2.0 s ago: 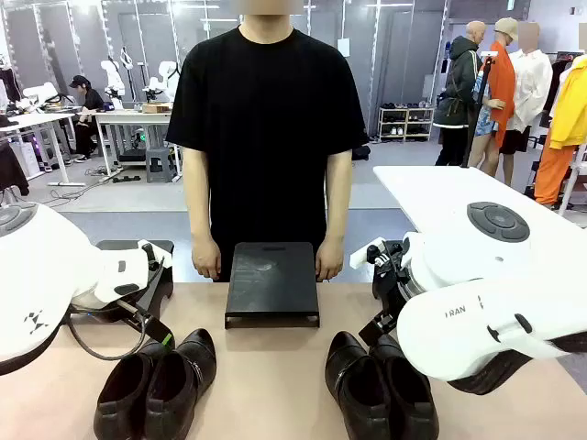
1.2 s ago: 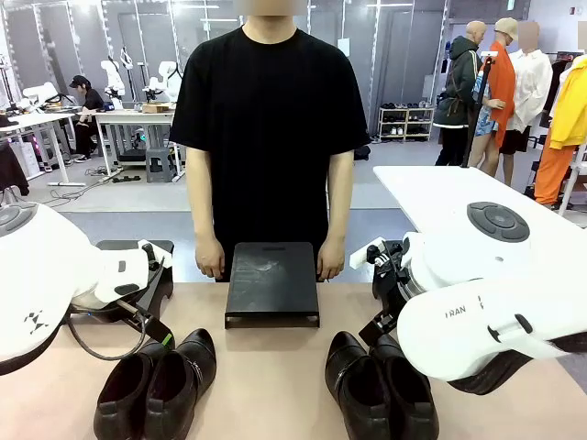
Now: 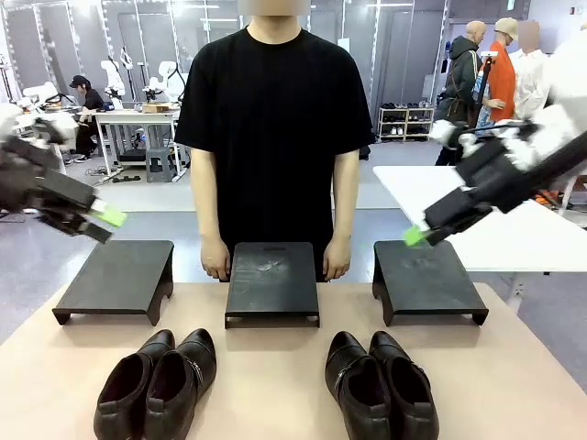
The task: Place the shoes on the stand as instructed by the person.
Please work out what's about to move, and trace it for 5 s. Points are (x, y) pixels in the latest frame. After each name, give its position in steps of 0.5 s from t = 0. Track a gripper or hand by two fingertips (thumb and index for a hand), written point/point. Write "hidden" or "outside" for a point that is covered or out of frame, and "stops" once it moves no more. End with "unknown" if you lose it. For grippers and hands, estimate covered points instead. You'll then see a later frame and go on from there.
hand on the left: (228, 272)/(225, 280) (228, 272)/(225, 280) (231, 270)/(227, 278) (224, 267)/(220, 272) (215, 168)/(200, 155) (218, 133)/(202, 120) (237, 191)/(237, 206) (248, 212)/(250, 239) (254, 211)/(249, 234) (263, 211)/(254, 230) (265, 211)/(257, 230)
hand on the right: (325, 272)/(327, 280) (325, 272)/(327, 280) (327, 272)/(329, 280) (336, 271)/(338, 279) (328, 270)/(331, 277) (324, 269)/(327, 276) (323, 269)/(328, 275) (326, 270)/(330, 277) (342, 269)/(345, 277) (356, 270)/(359, 278) (354, 271)/(357, 279)
robot's left gripper: (116, 223)/(107, 238) outside outside outside outside outside outside outside (26, 246)/(15, 279) (125, 300)/(84, 317) (157, 360)/(105, 371)
robot's right gripper: (430, 245)/(411, 240) (565, 263)/(574, 237) outside outside stops

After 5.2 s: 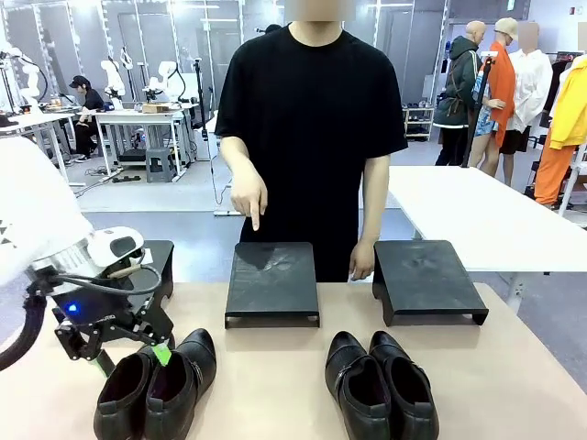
pair of black dress shoes: (156, 388) (156, 388) (156, 388) (156, 388) (154, 386) (156, 372) (185, 316) (216, 276) (250, 260) (262, 257) (262, 263)
hand on the left: (263, 212)/(256, 230) (256, 212)/(250, 231) (251, 213)/(246, 232) (249, 212)/(245, 231) (250, 211)/(246, 230) (252, 211)/(247, 229) (254, 210)/(250, 227) (259, 204)/(255, 222) (268, 192)/(264, 210) (274, 187)/(269, 206) (277, 187)/(271, 207)
hand on the right: (351, 271)/(354, 280) (339, 272)/(341, 280) (329, 273)/(331, 281) (325, 274)/(328, 281) (327, 273)/(329, 281) (329, 273)/(332, 281) (331, 273)/(334, 281) (335, 272)/(337, 280) (339, 272)/(342, 280) (348, 270)/(350, 278) (355, 269)/(358, 276)
robot's left gripper: (165, 361)/(113, 371) (168, 368)/(118, 373) (171, 381)/(133, 383) (165, 392)/(141, 392) (154, 396)/(149, 396) (145, 379)/(141, 379) (157, 307)/(153, 307) (234, 267)/(231, 267) (259, 256)/(255, 256) (261, 261)/(258, 261) (260, 268)/(257, 268)

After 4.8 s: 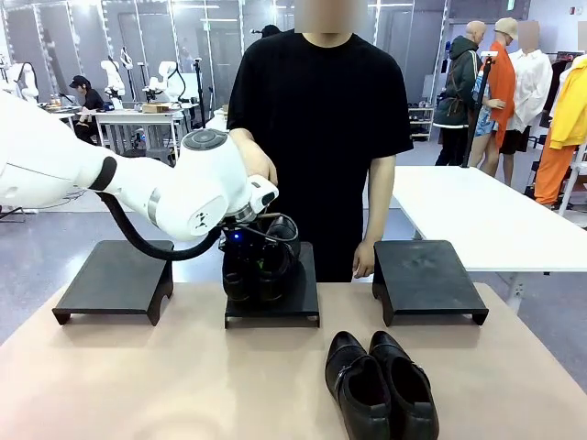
pair of black dress shoes: (260, 260) (263, 265) (263, 267) (263, 269) stops
hand on the left: (276, 186)/(271, 206) (277, 188)/(272, 208) (278, 189)/(272, 209) (277, 188)/(272, 208) (276, 188)/(271, 208) (272, 189)/(267, 209) (250, 208)/(245, 224) (215, 248)/(209, 255) (221, 260)/(218, 266) (231, 267)/(226, 274) (236, 264)/(230, 272)
hand on the right: (354, 269)/(357, 277) (354, 269)/(357, 277) (352, 271)/(355, 278) (351, 271)/(354, 279) (348, 273)/(351, 280) (344, 273)/(347, 280) (335, 271)/(338, 279) (326, 269)/(329, 276) (325, 267)/(328, 275) (330, 267)/(333, 275) (340, 270)/(343, 277)
robot's left gripper: (259, 265)/(256, 265) (261, 270)/(258, 270) (274, 263)/(248, 263) (281, 258)/(249, 258) (283, 255)/(247, 256) (282, 256)/(246, 256) (282, 256)/(246, 256) (280, 243)/(244, 244) (219, 227)/(185, 238) (66, 242)/(48, 266) outside

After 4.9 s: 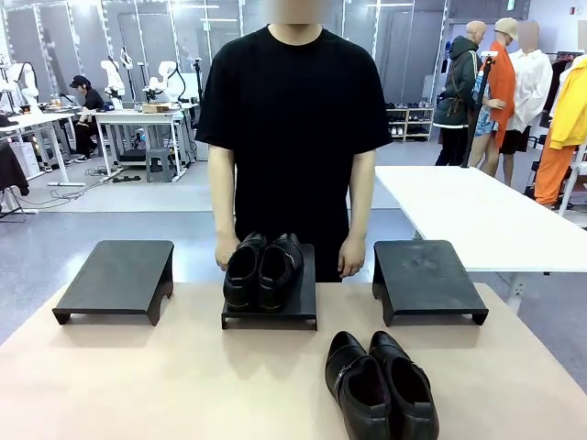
hand on the left: (235, 264)/(229, 272) (240, 262)/(234, 271) (240, 264)/(234, 273) (231, 272)/(226, 280) (225, 277)/(219, 285) (221, 278)/(215, 287) (226, 274)/(220, 283) (236, 266)/(230, 275) (247, 258)/(241, 268) (254, 254)/(248, 263) (252, 253)/(245, 262)
hand on the right: (339, 269)/(342, 277) (343, 272)/(346, 279) (353, 232)/(361, 234) (374, 130)/(393, 119) (381, 99)/(407, 88) (366, 174)/(394, 182) (363, 203)/(390, 219) (368, 203)/(393, 220) (372, 203)/(396, 221) stops
robot's right gripper: outside outside outside outside outside outside outside outside (484, 304)/(455, 279) (434, 344)/(392, 328) (419, 375)/(373, 366)

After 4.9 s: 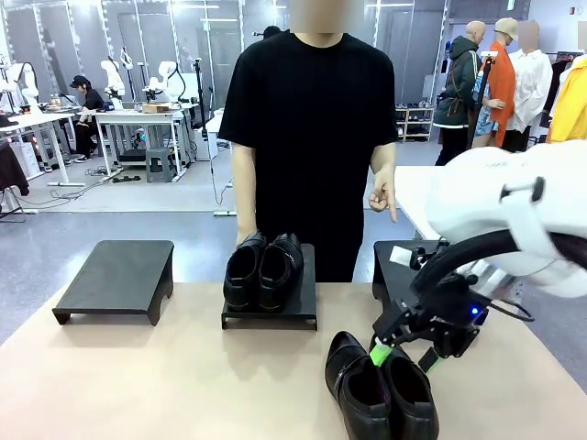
pair of black dress shoes: (382, 390) (382, 390) (382, 390) (382, 390) (382, 390) (382, 390) (401, 361) (417, 332) (430, 306) (442, 283) (442, 265)
hand on the left: (255, 252)/(249, 261) (241, 257)/(233, 266) (231, 263)/(224, 270) (229, 264)/(224, 270) (231, 263)/(225, 269) (231, 262)/(225, 269) (231, 262)/(225, 269) (232, 263)/(225, 270) (232, 265)/(226, 272) stops
hand on the right: (375, 201)/(395, 222) (370, 200)/(392, 220) (364, 198)/(388, 218) (362, 196)/(386, 217) (361, 195)/(384, 217) (360, 195)/(384, 217) (360, 192)/(385, 214) (360, 191)/(385, 212) (360, 190)/(385, 211) (358, 189)/(384, 210) (355, 187)/(380, 206)
robot's right gripper: (421, 370)/(376, 360) (412, 388)/(366, 383) (409, 399)/(363, 398) (391, 417)/(372, 419) (386, 415)/(382, 415) (390, 410)/(385, 411) (406, 383)/(402, 384) (448, 311)/(444, 311) (453, 290)/(449, 290) (453, 298)/(449, 297) (455, 275)/(452, 275)

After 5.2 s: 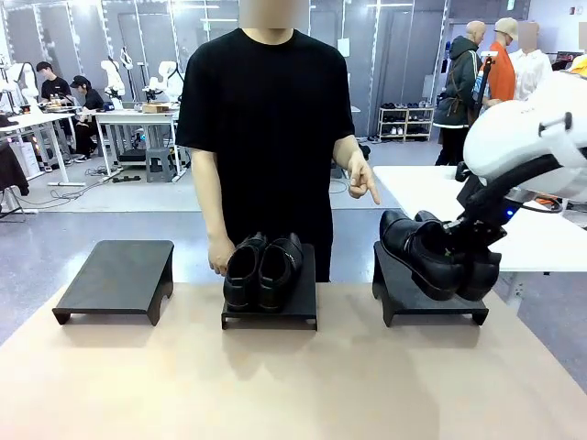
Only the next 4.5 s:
pair of black dress shoes: (439, 255) (429, 246) (425, 251) (422, 258) (423, 263) stops
hand on the right: (354, 185)/(379, 203) (353, 180)/(379, 197) (354, 180)/(380, 199) (355, 182)/(381, 201) (356, 183)/(382, 201) (353, 205)/(373, 218) (347, 240)/(356, 246) (342, 253)/(347, 259) (334, 262)/(338, 268) (337, 262)/(341, 268)
robot's right gripper: (451, 265)/(447, 264) (439, 255)/(436, 255) (432, 259)/(428, 259) (430, 268)/(427, 268) (430, 275)/(427, 275) (443, 273)/(417, 271) (449, 269)/(417, 267) (455, 267)/(417, 264) stops

